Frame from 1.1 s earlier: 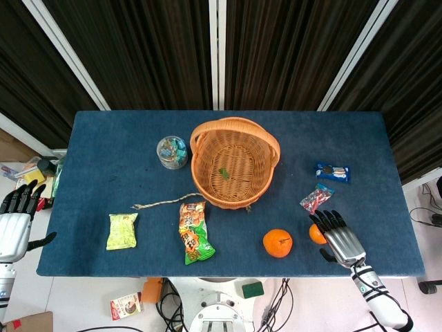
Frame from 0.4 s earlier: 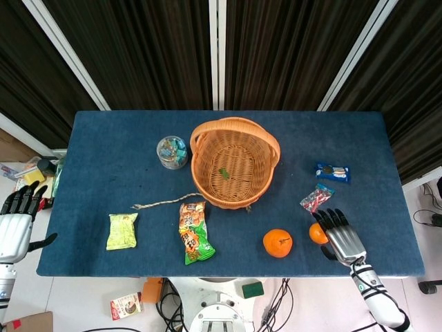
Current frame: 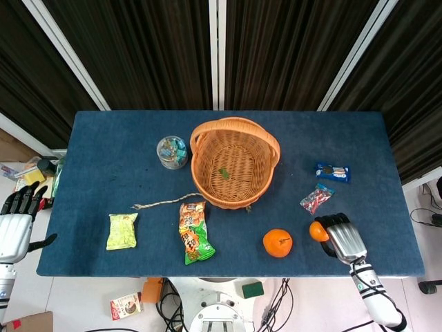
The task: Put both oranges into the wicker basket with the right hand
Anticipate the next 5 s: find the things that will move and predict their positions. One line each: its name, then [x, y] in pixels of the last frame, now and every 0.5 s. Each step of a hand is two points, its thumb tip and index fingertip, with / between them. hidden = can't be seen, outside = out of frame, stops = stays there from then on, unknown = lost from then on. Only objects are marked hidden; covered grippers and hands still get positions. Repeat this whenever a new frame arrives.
small orange: [320, 231] [327, 206] [286, 168] [258, 174] [247, 177] [241, 180] [244, 178] [244, 184] stops
large orange: [278, 243] [278, 243] [278, 243] [278, 243] [278, 243] [278, 243] [278, 243] [278, 243] [278, 243] [276, 239] [264, 216]
left robot hand: [57, 234]/[47, 186] [56, 235]/[46, 187] [54, 234]/[43, 185] [52, 233]/[41, 184] [52, 232]/[40, 184] [51, 231]/[39, 183] [51, 232]/[40, 184] [53, 233]/[42, 185] [52, 232]/[41, 184] stops
right robot hand: [321, 241]/[315, 219] [327, 218]/[323, 193] [289, 181]/[281, 155] [262, 186]/[251, 162] [254, 186]/[240, 160] [251, 185]/[235, 154] [257, 197]/[241, 164] [293, 241]/[275, 205] [290, 256]/[271, 221] [284, 251]/[268, 221] [272, 229]/[258, 203]

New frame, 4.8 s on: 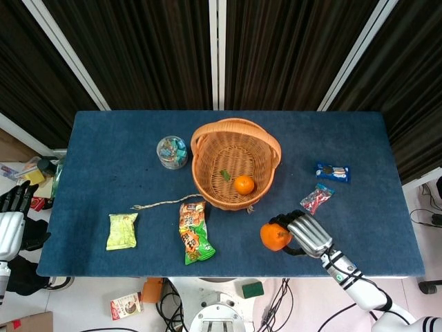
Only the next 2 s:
large orange: [276, 235] [247, 188] [231, 174] [214, 183] [215, 183]
right robot hand: [283, 248]/[269, 222] [256, 201]/[242, 174] [241, 184]/[228, 156] [247, 196]/[234, 159] [289, 219]/[276, 181]

